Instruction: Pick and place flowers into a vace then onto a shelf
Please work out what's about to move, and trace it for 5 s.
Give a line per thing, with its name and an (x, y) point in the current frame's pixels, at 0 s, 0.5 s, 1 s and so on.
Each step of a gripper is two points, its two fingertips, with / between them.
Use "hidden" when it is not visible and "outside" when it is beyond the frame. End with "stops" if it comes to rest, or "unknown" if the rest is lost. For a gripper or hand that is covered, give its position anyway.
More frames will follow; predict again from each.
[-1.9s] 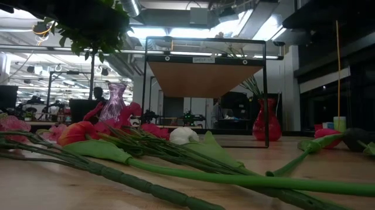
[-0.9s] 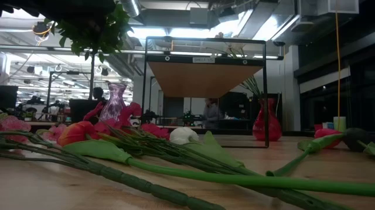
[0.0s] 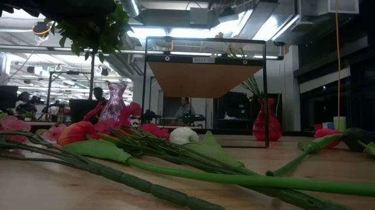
black tulip: (364, 143) (364, 143) (364, 143) (364, 143) (364, 143) (360, 125) (356, 102) (352, 79) (333, 60) (311, 45) (290, 34)
pink tulip: (311, 148) (311, 148) (311, 148) (311, 148) (311, 148) (303, 150) (294, 151) (286, 153) stops
robot's left gripper: (117, 8)/(117, 8) (117, 8)/(117, 8) (117, 8)/(117, 8) (117, 8)/(117, 8) (117, 8)/(117, 8) (117, 8)/(117, 8) (117, 8)/(117, 8) (117, 8)/(117, 8) (117, 8)/(117, 8) (125, 16)/(125, 16) (125, 16)/(125, 16)
robot's right gripper: outside outside (349, 142)/outside (345, 153)/outside (360, 153)/outside outside outside (353, 72)/(354, 72) (315, 48)/(315, 48) (285, 30)/(285, 30) (266, 25)/(266, 25)

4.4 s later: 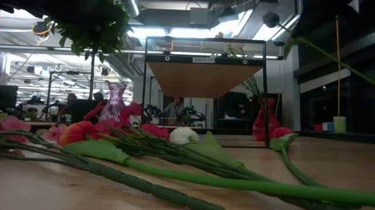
black tulip: (315, 47) (294, 36) (273, 25) (260, 28) (259, 40) (257, 54) (254, 60) (251, 64) (248, 68) stops
robot's right gripper: (290, 34)/(290, 34) (271, 25)/(271, 25) (259, 5)/(259, 5) (252, 15)/(252, 15) (254, 29)/(254, 29) (252, 44)/(252, 44) (250, 51)/(250, 51) (246, 49)/(250, 51) (250, 34)/(254, 37) (254, 9)/(257, 14) (261, 18)/(261, 18)

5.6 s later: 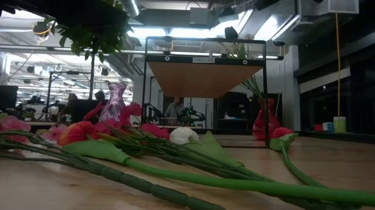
pink tulip: (286, 153) (286, 153) (286, 153) (286, 153) (286, 153) (286, 153) (286, 153) (288, 153) (306, 152) (327, 126) (327, 73)
robot's right gripper: (256, 8)/(256, 8) (278, 28)/(278, 28) (287, 57)/(289, 57) (280, 84)/(298, 83) (276, 115)/(298, 112) (268, 131)/(291, 128) (273, 137)/(296, 135) (274, 152)/(297, 152) (292, 148)/(294, 147) (329, 131)/(330, 131) (337, 66)/(338, 66)

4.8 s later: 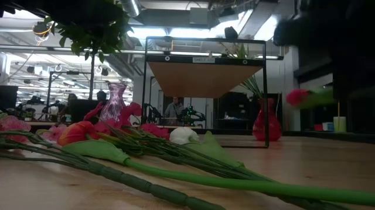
pink tulip: (333, 96) (318, 40) (308, 46) (306, 35) (304, 24) (319, 8) (310, 28) (296, 29) (280, 24) (272, 25) (261, 27)
robot's left gripper: (123, 14)/(123, 14) (123, 14)/(123, 14) (123, 14)/(123, 14) (124, 15)/(124, 14) (126, 16)/(126, 16) (140, 30)/(140, 30) stops
robot's right gripper: (340, 94)/(341, 94) (320, 40)/(321, 40) (303, 47)/(303, 47) (295, 25)/(295, 25) (299, 21)/(299, 21) (299, 1)/(299, 1) outside outside outside (264, 1)/(264, 1) (251, 17)/(251, 17)

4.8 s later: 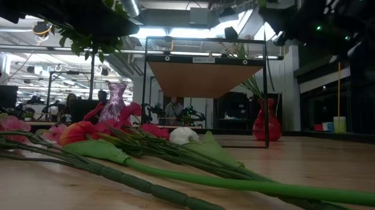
pink tulip: (264, 26) (255, 29) (252, 34) (249, 40) (246, 48) (244, 55) (244, 56) (239, 62) (236, 66) stops
robot's right gripper: (256, 8)/(256, 9) (248, 21)/(248, 22) (247, 24)/(247, 25) (243, 34)/(243, 34) (241, 44)/(241, 44) (240, 49)/(240, 49) (240, 53)/(240, 53) (240, 48)/(241, 51) (246, 31)/(245, 35) (234, 23)/(233, 26) outside

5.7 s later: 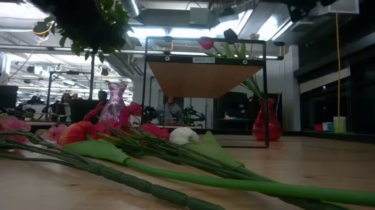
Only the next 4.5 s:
light pink flower bunch with thick stem: (56, 155) (56, 155) (56, 155) (56, 155) (56, 155) (56, 155) (66, 156) (84, 156) (90, 156) (89, 156)
robot's left gripper: (126, 43)/(126, 43) (109, 40)/(109, 40) (66, 41)/(66, 41) (61, 97)/(62, 96) (48, 107)/(75, 100) (49, 147)/(88, 139) (21, 159)/(61, 152) (78, 151)/(112, 139) (82, 148)/(114, 137) (71, 165)/(105, 156)
robot's right gripper: outside (295, 13)/(295, 13) (336, 22)/(335, 22) (346, 50)/(345, 50) (349, 64)/(348, 64) (351, 65)/(349, 65) (353, 64)/(352, 64) stops

